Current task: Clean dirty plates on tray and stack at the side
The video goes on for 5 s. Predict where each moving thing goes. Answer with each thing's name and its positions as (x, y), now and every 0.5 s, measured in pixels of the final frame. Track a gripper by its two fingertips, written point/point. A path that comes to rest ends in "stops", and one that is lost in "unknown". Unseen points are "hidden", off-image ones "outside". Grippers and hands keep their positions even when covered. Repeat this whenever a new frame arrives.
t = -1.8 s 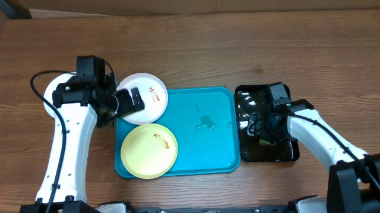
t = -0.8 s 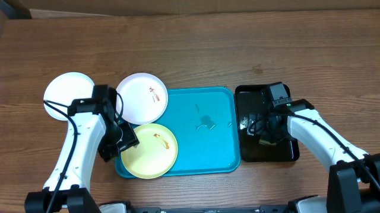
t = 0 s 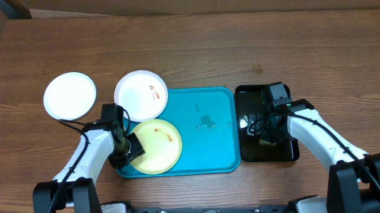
yellow plate: (154, 147) (178, 137) (188, 131) (187, 134) (187, 141) (188, 145) stops
robot's left gripper: (129, 162)/(141, 154) (156, 155)/(167, 152) (166, 148)/(173, 147) (162, 147)/(165, 147) (161, 147)/(162, 147) (160, 147)/(163, 147) (160, 147)/(163, 146) (159, 147)/(164, 146) (158, 147)/(164, 146) (160, 148)/(162, 148) (162, 147)/(162, 147)
robot's right gripper: (253, 129)/(281, 134) (253, 129)/(281, 134) (253, 129)/(281, 134) (254, 132)/(282, 137) (261, 137)/(273, 140) (257, 124)/(284, 132) (267, 125)/(274, 127) (264, 129)/(282, 134) (258, 124)/(273, 128) (267, 134)/(268, 134) (272, 132)/(272, 132)

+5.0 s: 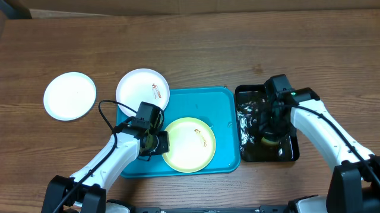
yellow plate: (188, 145) (188, 145) (188, 145) (189, 144) (189, 143) (189, 143) (189, 143) (189, 143) (188, 142) (183, 137) (177, 117)
yellow and green sponge: (270, 134) (267, 130) (239, 120) (205, 128) (194, 131) (195, 131) (200, 132) (188, 133) (205, 122) (243, 116) (264, 130)
robot's left gripper: (162, 147)/(162, 147) (162, 147)/(162, 147) (162, 146)/(162, 146) (162, 145)/(162, 145) (162, 145)/(162, 145) (162, 145)/(162, 145) (162, 145)/(162, 145) (162, 145)/(162, 145) (162, 145)/(162, 145) (154, 136)/(155, 136) (152, 115)/(152, 115)
robot's right gripper: (272, 132)/(272, 132) (270, 127)/(270, 127) (233, 121)/(234, 121) (201, 131)/(201, 131) (202, 131)/(207, 128) (207, 130)/(207, 129) (203, 132)/(203, 132) (188, 133)/(188, 133) (204, 127)/(205, 127) (251, 114)/(251, 114) (256, 127)/(274, 131)

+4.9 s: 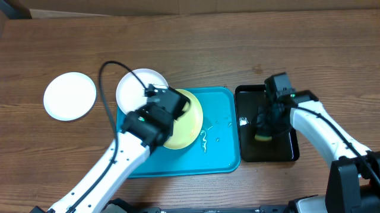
yellow plate: (176, 119) (180, 108) (177, 99) (126, 91) (75, 85) (72, 93) (69, 96) stops
pinkish white plate: (142, 94) (142, 94) (142, 94) (142, 94) (142, 94) (142, 94) (142, 94) (142, 94) (147, 95) (160, 116) (165, 122)
robot's left gripper: (151, 117)/(151, 117) (160, 108)/(160, 108) (158, 104)/(158, 104) (132, 92)/(132, 91) (49, 108)/(49, 108) (46, 120)/(57, 96) (89, 107)/(103, 91) (113, 110)/(128, 102) (127, 112)/(129, 111) (136, 126)/(137, 126) (138, 133)/(146, 130)
robot's right gripper: (262, 125)/(269, 127) (257, 130)/(274, 134) (264, 133)/(267, 134) (253, 130)/(279, 136) (253, 130)/(279, 136) (253, 130)/(279, 136) (253, 130)/(279, 136) (253, 130)/(279, 136) (253, 130)/(279, 136) (253, 130)/(279, 136) (262, 134)/(272, 137)

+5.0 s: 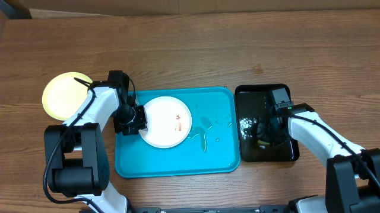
pinkish white plate: (165, 122) (165, 122) (165, 122) (165, 122) (167, 121) (173, 122) (179, 122) (183, 122) stops
yellow and green sponge: (264, 135) (264, 134) (267, 133) (265, 134) (270, 123) (248, 118) (226, 113) (209, 114) (201, 122) (199, 122) (196, 122)
robot's left gripper: (138, 133)/(146, 130) (137, 132)/(147, 129) (137, 131)/(148, 127) (137, 131)/(148, 127) (140, 129)/(145, 128) (149, 131)/(150, 131) (155, 129)/(161, 128) (157, 128)/(164, 126) stops
robot's right gripper: (262, 134)/(272, 137) (268, 140)/(269, 141) (259, 121)/(275, 126) (261, 131)/(281, 136) (275, 127)/(275, 127) (274, 123)/(274, 123) (241, 113)/(241, 113) (207, 116)/(207, 116) (206, 116)/(206, 116) (200, 119)/(214, 117) (195, 115)/(205, 114)

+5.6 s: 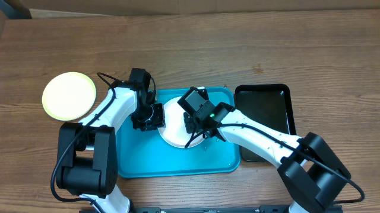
pinkish white plate: (184, 122) (184, 122) (184, 122) (185, 122) (186, 122) (186, 121) (183, 121) (180, 110) (181, 93) (185, 106) (197, 126)
yellow and green sponge: (193, 122) (201, 123) (201, 122) (200, 123) (201, 121) (205, 104) (229, 103) (263, 121) (266, 128) (266, 118) (250, 109)
robot's left gripper: (157, 128)/(164, 126) (157, 128)/(164, 126) (156, 128)/(163, 126) (156, 128)/(163, 126) (160, 126)/(160, 126) (160, 125)/(161, 125) (160, 125)/(160, 125) (149, 110)/(149, 110) (165, 93)/(165, 93) (167, 97)/(167, 97) (171, 123)/(171, 123)
robot's right gripper: (196, 119)/(198, 119) (205, 120)/(214, 120) (195, 112)/(208, 111) (204, 123)/(205, 123) (200, 123)/(201, 123) (186, 125)/(187, 125) (237, 106)/(238, 106) (266, 126)/(266, 127) (266, 130)/(267, 130) (267, 124)/(269, 124) (247, 111)/(248, 112)

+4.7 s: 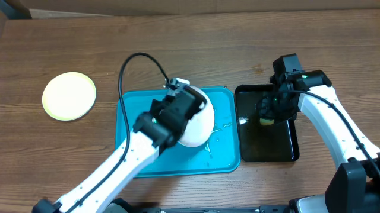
pinkish white plate: (189, 116) (202, 133) (204, 132) (205, 131) (205, 131) (205, 131) (187, 113) (164, 90) (126, 81) (82, 92) (65, 101)
yellow and green sponge: (267, 112) (239, 108) (228, 117) (224, 124) (216, 124) (204, 118) (225, 123) (254, 130) (272, 133) stops
robot's left gripper: (167, 105)/(168, 106) (177, 128)/(177, 128) (179, 127)/(179, 127) (179, 127)/(179, 127) (179, 127)/(179, 127) (179, 127)/(179, 127) (162, 111)/(162, 111) (146, 88)/(146, 88) (112, 84)/(112, 84) (37, 111)/(37, 111) (36, 114)/(43, 102)
robot's right gripper: (266, 115)/(268, 115) (236, 112)/(236, 113) (223, 122)/(224, 122) (222, 129)/(223, 129) (220, 127)/(220, 127) (199, 122)/(200, 122) (257, 115)/(257, 116) (263, 129)/(271, 132) (256, 120)/(283, 128) (256, 113)/(284, 121) (256, 114)/(285, 122)

